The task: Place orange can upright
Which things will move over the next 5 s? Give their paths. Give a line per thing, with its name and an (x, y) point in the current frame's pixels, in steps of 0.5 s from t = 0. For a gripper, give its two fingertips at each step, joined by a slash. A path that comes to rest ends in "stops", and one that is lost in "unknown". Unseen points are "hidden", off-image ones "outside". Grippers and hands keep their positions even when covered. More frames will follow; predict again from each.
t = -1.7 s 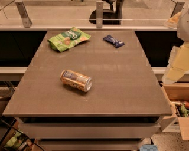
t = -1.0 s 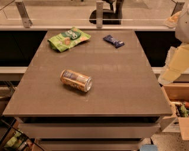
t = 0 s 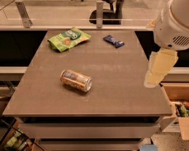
robot gripper: (149, 86)/(147, 27) (147, 84)/(145, 24) (139, 81)/(135, 22) (126, 79)/(123, 21) (112, 81)/(114, 26) (98, 83)/(105, 31) (88, 82)/(98, 34) (82, 82)/(93, 37) (78, 84)/(90, 41) (72, 86)/(91, 46) (66, 89)/(91, 51)

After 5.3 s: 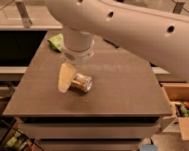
orange can: (76, 81) (76, 81) (76, 81) (76, 81) (76, 81) (78, 79) (78, 79) (80, 77) (85, 75) (90, 70) (93, 63)
robot gripper: (62, 91)/(92, 54) (61, 94)/(91, 57) (61, 95)/(90, 58) (65, 94)/(88, 63) (72, 88)/(84, 70) (73, 86)/(83, 71) (74, 86)/(83, 71) (76, 85)/(85, 69) (82, 82)/(89, 67) (86, 77)/(93, 62) (88, 69)/(96, 56)

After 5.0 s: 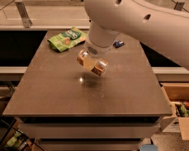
orange can: (93, 63) (91, 58) (89, 55) (86, 56) (83, 58) (80, 61) (78, 64) stops
robot gripper: (88, 69)/(96, 56) (86, 64)/(94, 51) (84, 60)/(91, 49) (81, 61)/(89, 49) (78, 63)/(86, 51) (75, 66)/(84, 53) (73, 69)/(82, 56) stops

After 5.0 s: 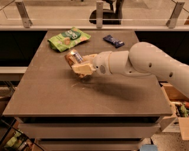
orange can: (78, 63) (81, 65) (84, 65) (86, 63) (85, 62) (83, 57) (80, 54) (79, 53) (79, 54) (79, 56) (81, 58)
robot gripper: (73, 68)/(82, 57) (76, 69)/(85, 59) (79, 70)/(88, 60) (80, 67)/(89, 58) (79, 65)/(88, 56) (77, 61)/(87, 52) (75, 58)/(85, 48) (75, 57)/(84, 48) (75, 58)/(84, 49) (75, 60)/(84, 51) (77, 62)/(86, 53)

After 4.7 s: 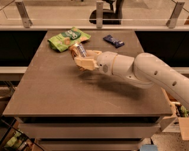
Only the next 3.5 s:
orange can: (80, 57) (82, 59) (83, 59) (83, 60) (83, 60) (83, 60) (79, 58) (76, 57)
robot gripper: (75, 60)/(85, 52) (77, 63)/(87, 54) (78, 64)/(88, 55) (79, 64)/(88, 55) (78, 64)/(88, 55) (78, 64)/(89, 56) (75, 69)/(93, 55) (74, 73)/(97, 54)

